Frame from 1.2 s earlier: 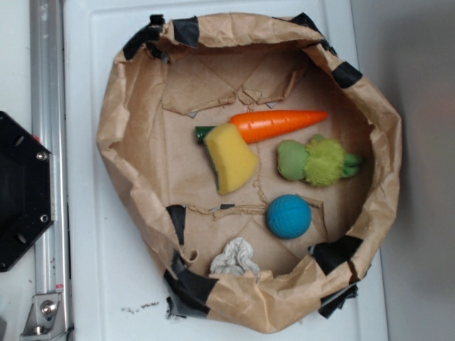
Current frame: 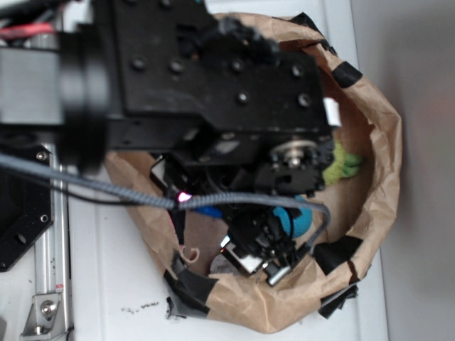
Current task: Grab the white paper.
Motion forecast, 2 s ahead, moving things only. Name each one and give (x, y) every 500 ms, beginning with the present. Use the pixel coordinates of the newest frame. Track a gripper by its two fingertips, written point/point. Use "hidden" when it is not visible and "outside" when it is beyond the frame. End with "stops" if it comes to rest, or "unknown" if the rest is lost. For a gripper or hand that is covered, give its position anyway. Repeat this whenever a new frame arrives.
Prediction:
crumpled white paper: (234, 261) (233, 262) (232, 263) (231, 268) (225, 274)
robot's right gripper: (185, 179)/(242, 235) (188, 225)/(247, 264) (222, 229)/(281, 266) (216, 259)/(258, 284) (211, 266)/(233, 283)

